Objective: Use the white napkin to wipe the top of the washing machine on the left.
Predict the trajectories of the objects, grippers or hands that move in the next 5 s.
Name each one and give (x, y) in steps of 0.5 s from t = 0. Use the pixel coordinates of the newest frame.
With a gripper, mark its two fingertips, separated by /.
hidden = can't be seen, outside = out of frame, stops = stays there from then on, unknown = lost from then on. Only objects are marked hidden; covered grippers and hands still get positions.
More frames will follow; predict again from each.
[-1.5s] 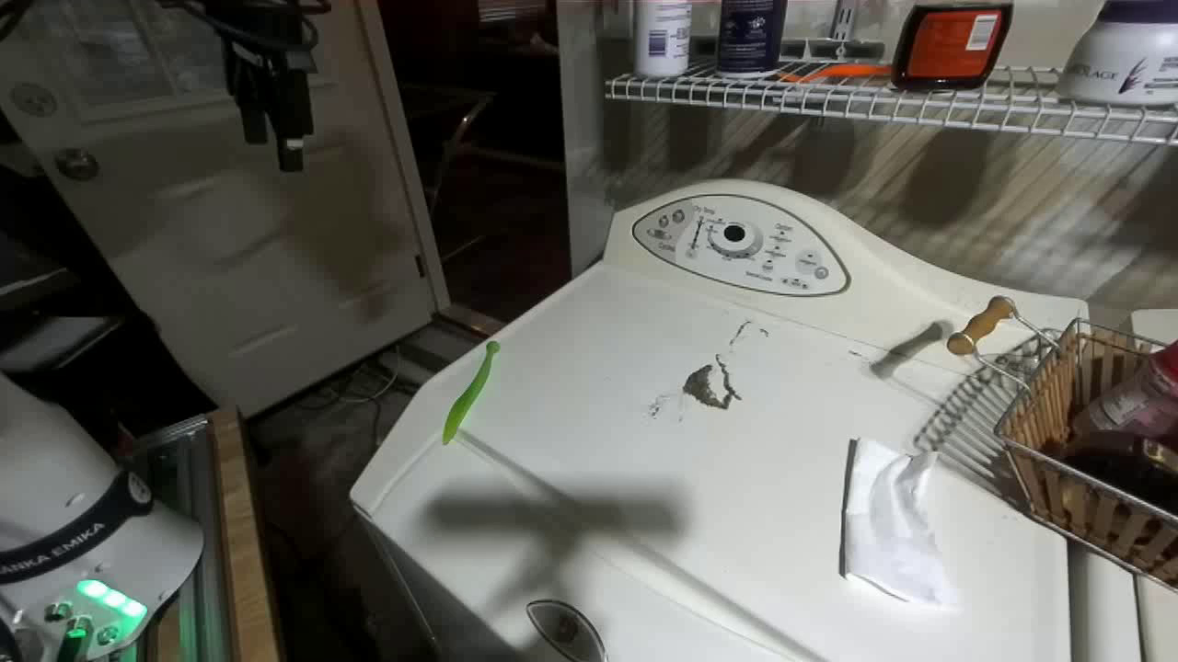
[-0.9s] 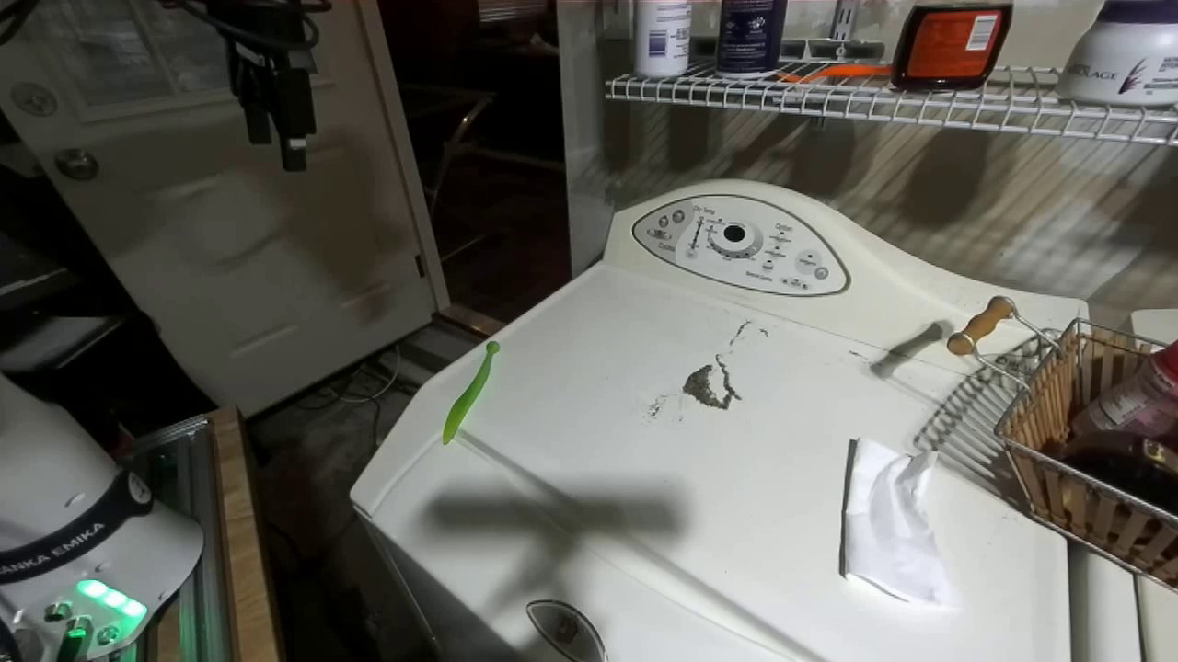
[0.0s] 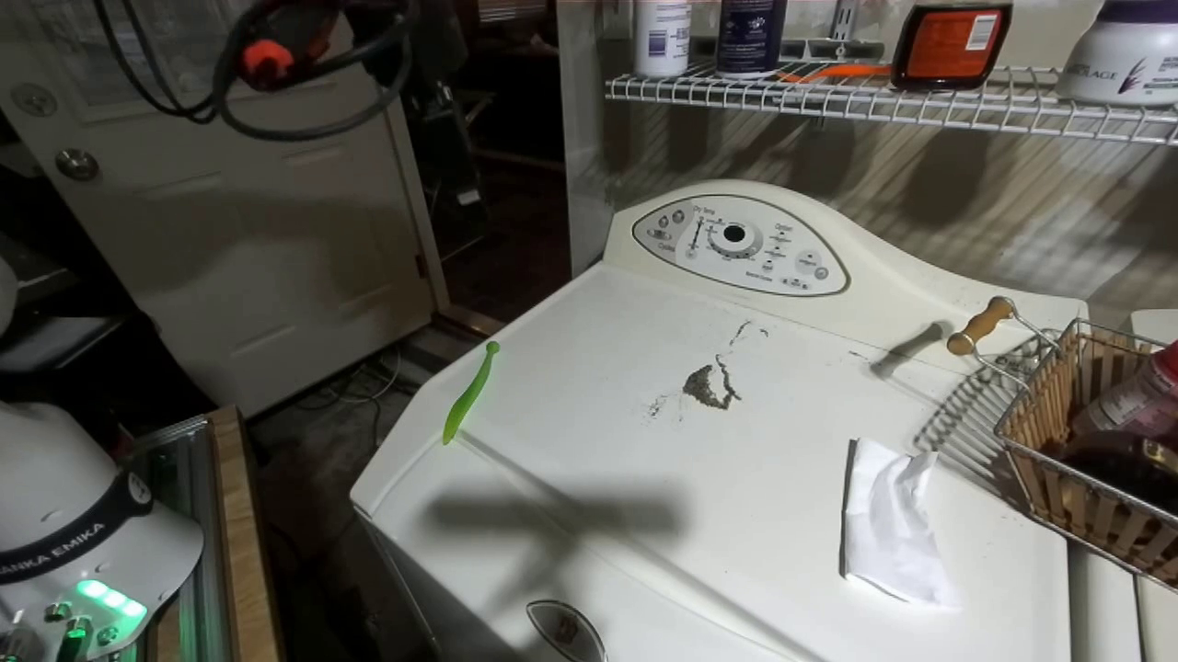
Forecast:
white napkin: (895, 522) (895, 522) (895, 522) (895, 522) (895, 522) (895, 522) (897, 523) (902, 525) (906, 527) (904, 506) (881, 460)
gripper: (484, 222)/(476, 182) (606, 311)/(599, 262) (618, 309)/(610, 259) (736, 366)/(727, 301) (835, 448)/(822, 373) (855, 458)/(842, 381) (860, 501)/(846, 423) (898, 553)/(881, 472) (918, 571)/(902, 503) (910, 526)/(904, 503) (878, 472)/(877, 469)

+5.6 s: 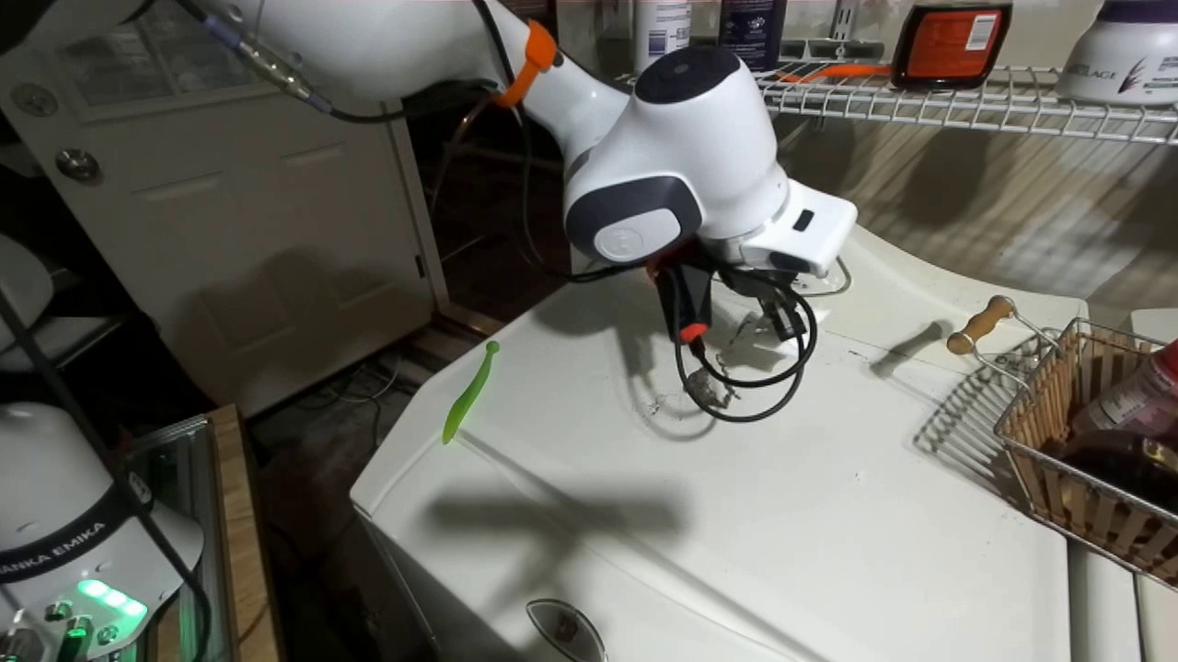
white napkin: (786, 329) (763, 318) (782, 324) (835, 338) (863, 349) (877, 356) (876, 357) (869, 356) (861, 355) (834, 360) (792, 367)
gripper: (790, 335)/(789, 333) (771, 308)/(769, 306) (785, 314)/(784, 312) (847, 325)/(845, 323) (881, 339)/(879, 338) (893, 348)/(891, 346) (892, 354)/(891, 352) (884, 358)/(882, 356) (873, 359)/(872, 357) (844, 367)/(844, 365) (791, 380)/(790, 378)

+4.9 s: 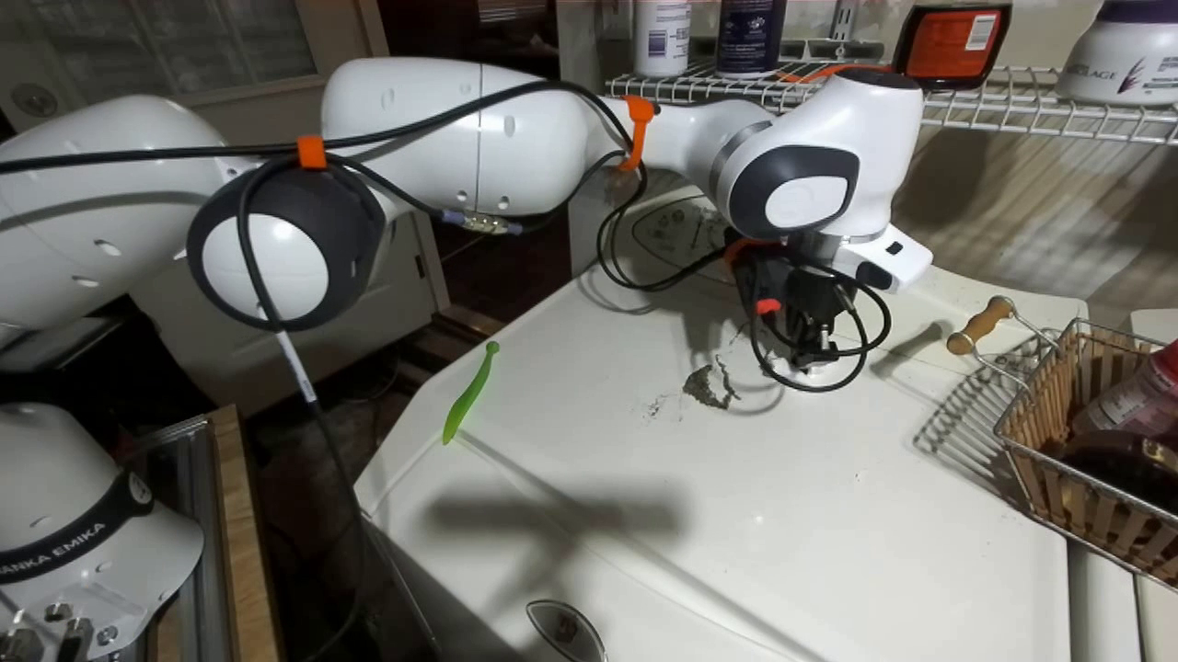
white napkin: (803, 366) (771, 347) (773, 309) (791, 293) (832, 322) (853, 341) (850, 338) (851, 320) (855, 323) (859, 334) (863, 346)
gripper: (799, 377)/(798, 375) (725, 390)/(725, 389) (740, 339)/(740, 337) (801, 291)/(800, 289) (845, 343)/(844, 342) (860, 352)/(858, 351) (858, 342)/(857, 341) (864, 314)/(863, 313) (876, 332)/(874, 331) (870, 352)/(868, 350) (868, 352)/(866, 351)

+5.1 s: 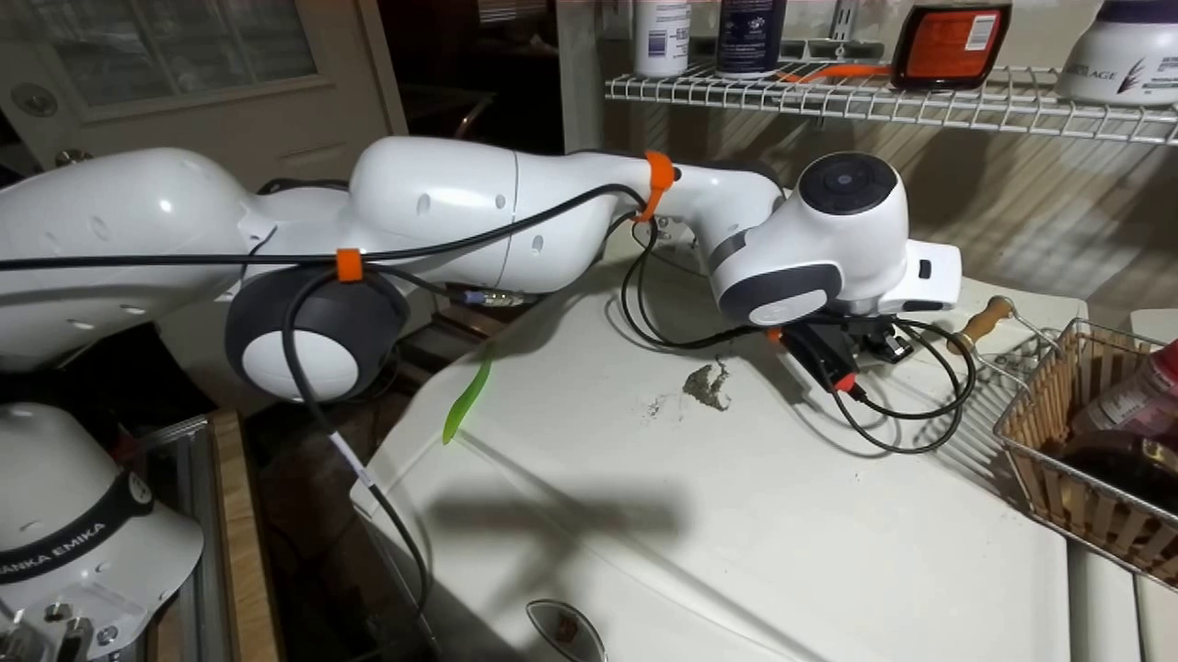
white napkin: (863, 348) (857, 352) (839, 357) (805, 360) (770, 364) (742, 367) (725, 369) (707, 371) (712, 360) (736, 340) (758, 319)
gripper: (867, 353)/(866, 351) (856, 355)/(854, 353) (839, 369)/(837, 367) (802, 374)/(801, 372) (774, 380)/(773, 378) (748, 382)/(748, 380) (723, 384)/(723, 382) (695, 388)/(695, 386) (700, 386)/(700, 384) (742, 365)/(741, 363) (769, 328)/(768, 326)

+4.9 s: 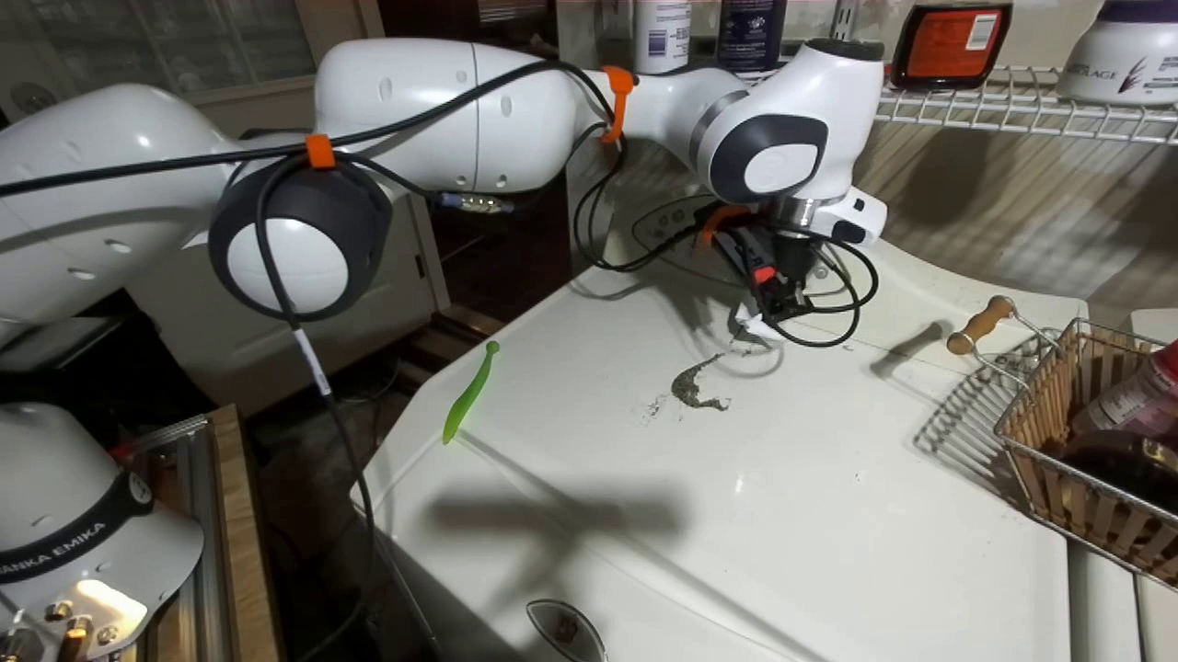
white napkin: (757, 322) (768, 303) (773, 320) (766, 329) (759, 337) (741, 348) (726, 356) (713, 364) (722, 351) (741, 313) (752, 305)
gripper: (766, 334)/(765, 332) (783, 310)/(781, 308) (790, 325)/(788, 324) (787, 331)/(786, 330) (769, 348)/(768, 347) (744, 361)/(743, 359) (720, 376)/(719, 374) (708, 381)/(707, 379) (730, 367)/(728, 365) (750, 330)/(749, 328) (757, 310)/(755, 309)

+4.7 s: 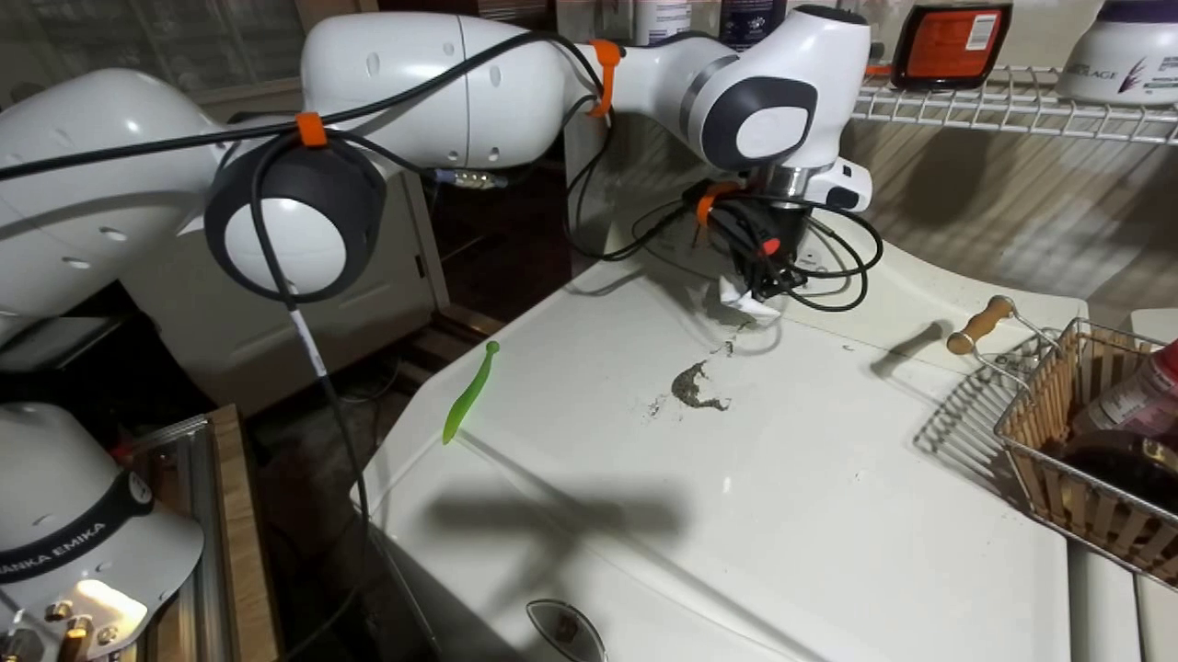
white napkin: (747, 298) (755, 309) (754, 317) (751, 325) (728, 340) (704, 358) (688, 365) (681, 349) (700, 313) (736, 301) (746, 307)
gripper: (754, 312)/(752, 311) (761, 317)/(760, 316) (765, 320)/(763, 319) (755, 332)/(753, 331) (734, 353)/(732, 351) (710, 370)/(709, 369) (695, 385)/(693, 383) (690, 371)/(688, 370) (705, 324)/(704, 323) (744, 304)/(742, 303) (751, 313)/(749, 312)

